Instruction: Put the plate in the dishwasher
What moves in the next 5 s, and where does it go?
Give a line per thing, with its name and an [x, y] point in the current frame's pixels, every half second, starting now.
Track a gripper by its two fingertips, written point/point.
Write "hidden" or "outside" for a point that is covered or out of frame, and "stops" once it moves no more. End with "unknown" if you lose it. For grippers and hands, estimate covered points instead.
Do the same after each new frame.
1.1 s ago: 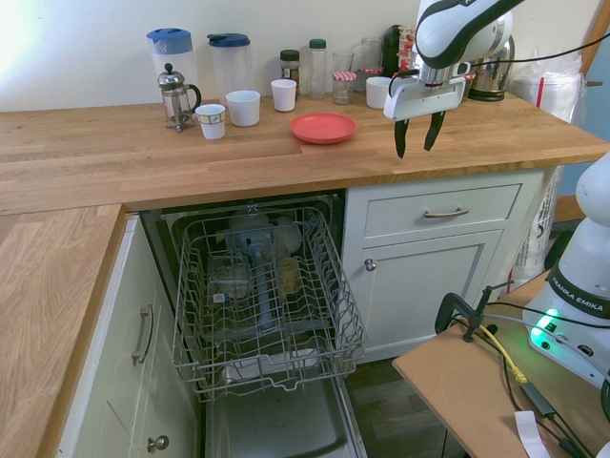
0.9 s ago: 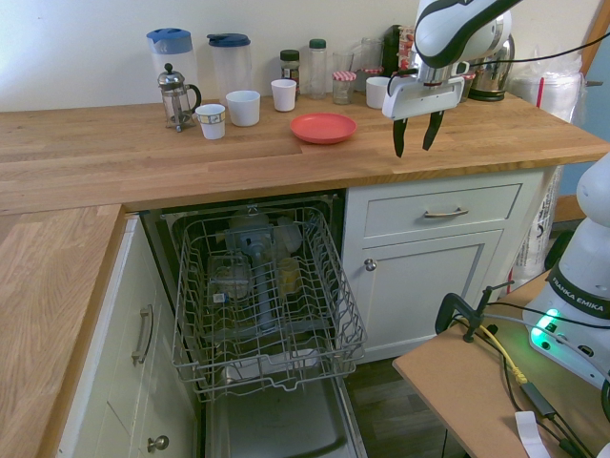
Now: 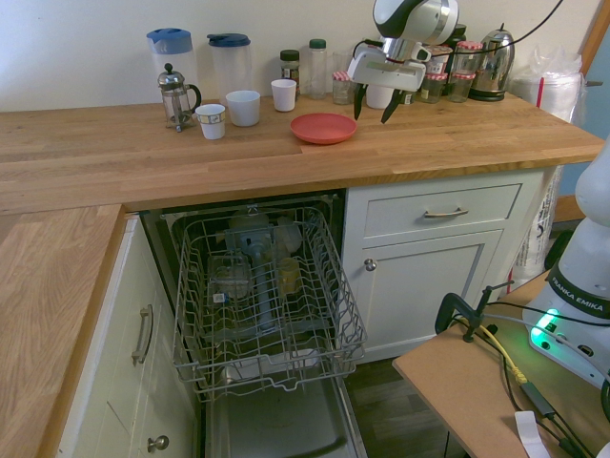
red plate: [323, 128] [323, 128] [323, 128] [323, 128] [324, 125] [324, 121] [314, 101] [305, 133] [289, 168] [230, 226] [237, 273]
robot gripper: [356, 119]/[383, 123] [339, 122]/[363, 129] [336, 124]/[358, 133] [341, 126]/[355, 132] [345, 119]/[353, 122] [348, 110]/[351, 111] [334, 85]/[337, 84] [316, 109]/[317, 108] [290, 139]/[291, 136] [225, 203]/[226, 201] [223, 256]/[224, 254]

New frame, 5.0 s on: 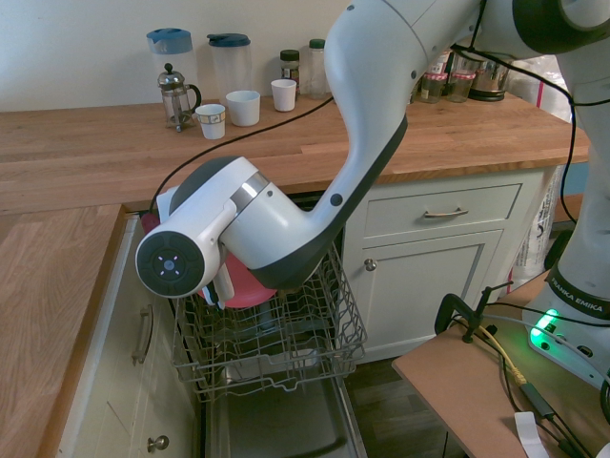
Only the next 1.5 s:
red plate: [237, 273] [236, 292] [244, 302] [248, 309]
robot gripper: [223, 256]/[224, 254] [219, 276]/[220, 274] [223, 290]/[224, 288] [225, 303]/[223, 294]

